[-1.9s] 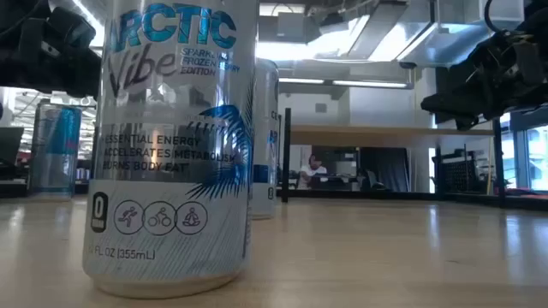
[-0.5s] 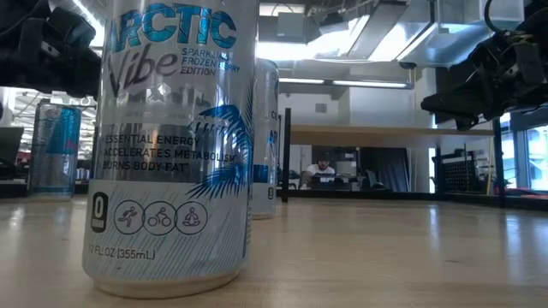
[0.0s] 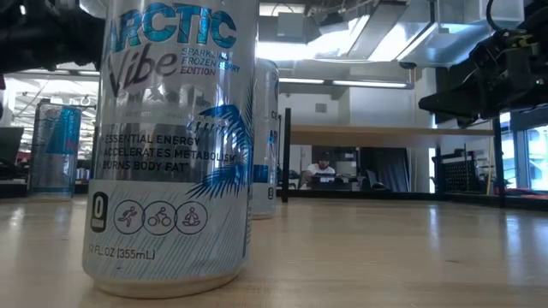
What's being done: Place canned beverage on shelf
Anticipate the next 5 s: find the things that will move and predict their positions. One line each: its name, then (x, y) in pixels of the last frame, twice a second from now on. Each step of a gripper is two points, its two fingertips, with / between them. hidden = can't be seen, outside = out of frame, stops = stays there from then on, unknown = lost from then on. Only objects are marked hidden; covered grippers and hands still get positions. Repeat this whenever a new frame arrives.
silver and blue Celsius Arctic Vibe can: (255, 139) (255, 139) (255, 139) (255, 139) (255, 139) (255, 139) (255, 139) (255, 139) (264, 137) (284, 104) (271, 137)
robot's left gripper: (143, 28)/(143, 28) (164, 11)/(164, 11) (201, 19)/(201, 17) (241, 31)/(240, 11) (262, 24)/outside (261, 46)/(279, 14) (262, 72)/(283, 49) (257, 93)/(275, 76) (278, 99)/(283, 88) (304, 67)/(290, 52) (295, 105)/(281, 87)
robot's right gripper: (420, 104)/(419, 106) (418, 93)/(417, 95) (419, 75)/(417, 78) (423, 61)/(421, 64) (436, 25)/(432, 29) (439, 19)/(435, 24) (436, 27)/(431, 32) (433, 32)/(429, 37) (432, 33)/(428, 38) (426, 46)/(422, 51) (425, 47)/(421, 51)

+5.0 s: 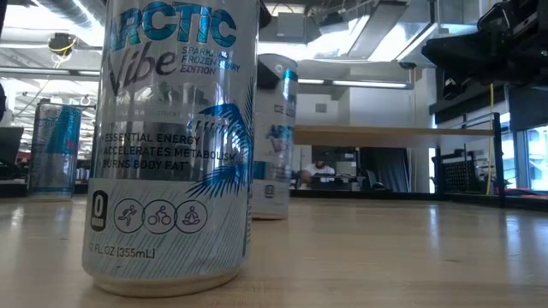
silver and blue Celsius Arctic Vibe can: (271, 137) (271, 137) (272, 138) (272, 139) (272, 139) (272, 139) (286, 123) (299, 107) (321, 55) (309, 41) (308, 61)
robot's left gripper: (295, 105)/(281, 87) (296, 75)/(282, 51) (283, 30)/outside (287, 4)/outside (273, 55)/(291, 29) (271, 83)/(290, 63) (272, 98)/(288, 82) (300, 74)/(301, 59) (329, 6)/outside (312, 14)/(313, 1) (309, 40)/(310, 32)
robot's right gripper: (425, 47)/(421, 51) (426, 46)/(422, 51) (426, 46)/(422, 51) (427, 44)/(423, 48) (427, 43)/(423, 47) (427, 43)/(423, 47) (427, 43)/(423, 47) (427, 43)/(423, 47) (426, 41)/(423, 45) (400, 54)/(398, 56) (374, 77)/(374, 77)

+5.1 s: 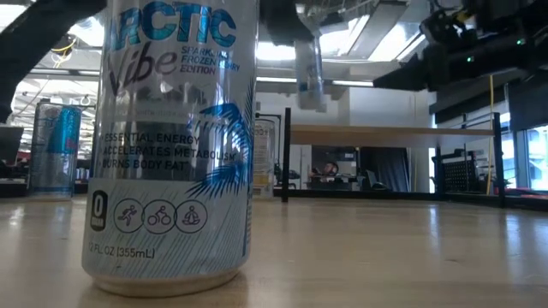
silver and blue Celsius Arctic Vibe can: (309, 66) (307, 76) (306, 87) (305, 93) stops
silver and blue Celsius Arctic Vibe can: (174, 141) (174, 141) (174, 141) (174, 141) (174, 141) (174, 141) (174, 141) (117, 143) (61, 145) (52, 145) (53, 145)
robot's left gripper: (311, 49)/(313, 42) (302, 71)/(300, 64) (305, 76)/(303, 68) (313, 72)/(312, 65) (316, 33)/(315, 23) (307, 27)/(304, 2) (301, 13)/outside outside outside outside outside
robot's right gripper: (372, 83)/(373, 84) (372, 87)/(372, 89) (373, 90)/(373, 92) (373, 91)/(373, 92) (373, 90)/(373, 91) (376, 80)/(375, 83) (397, 50)/(392, 54) (397, 22)/(389, 28) outside/(345, 8) outside/(336, 1) outside

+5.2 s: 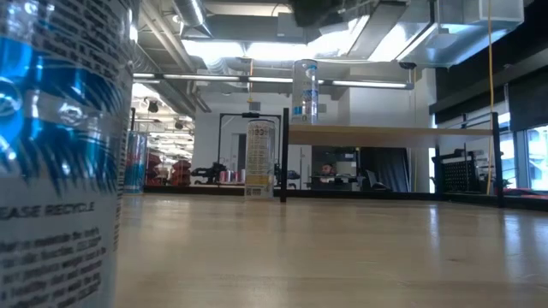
silver and blue Celsius Arctic Vibe can: (53, 145) (44, 145) (30, 145) (84, 126) (221, 77) (319, 59) (361, 88) (377, 107) (375, 121) (374, 134) (371, 136)
robot's left gripper: outside outside outside outside outside outside (209, 71)/(224, 42) (303, 77)/(320, 54) (304, 87)/(315, 63) (305, 87)/(311, 64) (297, 98)/(298, 84)
robot's right gripper: outside outside outside outside outside outside (377, 28)/(345, 47) (363, 76)/(332, 87) (364, 55)/(319, 80) (377, 28)/(348, 67) (383, 57)/(352, 92)

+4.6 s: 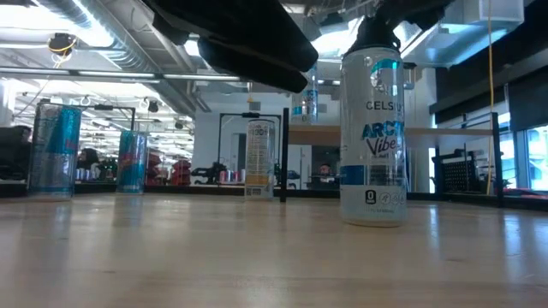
silver and blue Celsius Arctic Vibe can: (373, 137) (370, 136) (357, 106) (333, 55) (318, 54) (312, 67) (307, 80) (303, 88) stops
robot's left gripper: (306, 87)/(312, 66) (296, 99)/(296, 86) (288, 98)/(285, 86) (247, 113)/(230, 123) (231, 135)/(212, 141) (230, 138)/(207, 148) (234, 137)/(212, 147) (233, 137)/(210, 147) (233, 138)/(210, 147) (236, 135)/(227, 141) (242, 87)/(251, 81)
robot's right gripper: (376, 19)/(347, 61) (379, 72)/(350, 103) (366, 82)/(348, 98) (325, 5)/(323, 16) (311, 40)/(313, 48) (305, 60)/(307, 66) (304, 61)/(308, 70) (305, 63)/(311, 70) (345, 46)/(348, 58) (372, 81)/(370, 87) (348, 89)/(347, 96)

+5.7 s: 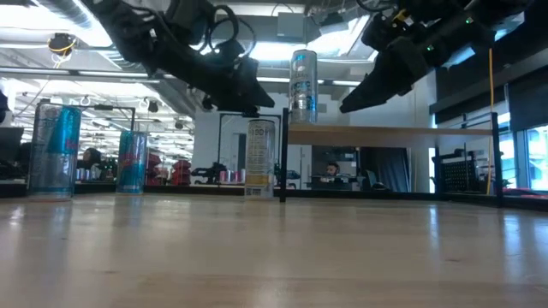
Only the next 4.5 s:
white and yellow Celsius Tropical Vibe can: (259, 159) (260, 159) (261, 159) (261, 159) (261, 159) (259, 149) (254, 122) (265, 114) (283, 127) (283, 127)
robot's left gripper: (258, 112)/(273, 107) (258, 126)/(274, 123) (259, 120)/(274, 116) (256, 127)/(271, 124) (257, 132)/(271, 130) (263, 136)/(271, 135) (267, 88)/(261, 81) (289, 65)/(258, 50) (311, 82)/(278, 59) (304, 67)/(277, 40)
robot's right gripper: (343, 103)/(341, 110) (343, 104)/(341, 110) (343, 104)/(341, 110) (343, 104)/(341, 110) (342, 102)/(340, 109) (336, 112)/(335, 117) (335, 97)/(328, 107) (343, 79)/(325, 95) stops

